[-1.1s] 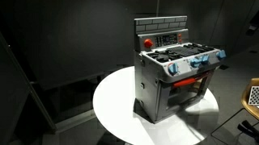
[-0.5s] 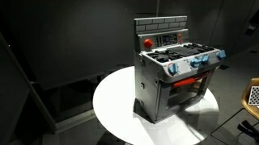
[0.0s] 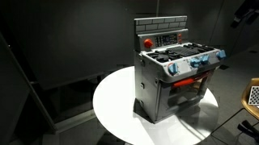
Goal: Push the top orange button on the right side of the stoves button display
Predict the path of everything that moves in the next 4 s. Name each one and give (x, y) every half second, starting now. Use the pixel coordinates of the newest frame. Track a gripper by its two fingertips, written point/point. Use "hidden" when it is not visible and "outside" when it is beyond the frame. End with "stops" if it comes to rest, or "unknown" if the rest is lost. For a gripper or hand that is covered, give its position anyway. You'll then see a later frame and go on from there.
black robot gripper: (233, 27)/(249, 24) (212, 27)/(228, 25) (196, 29)/(211, 27) (189, 31)/(204, 29) (185, 34)/(199, 32) (181, 36)/(196, 34) (180, 36)/(195, 34) (180, 36)/(195, 34) (184, 33)/(199, 31)

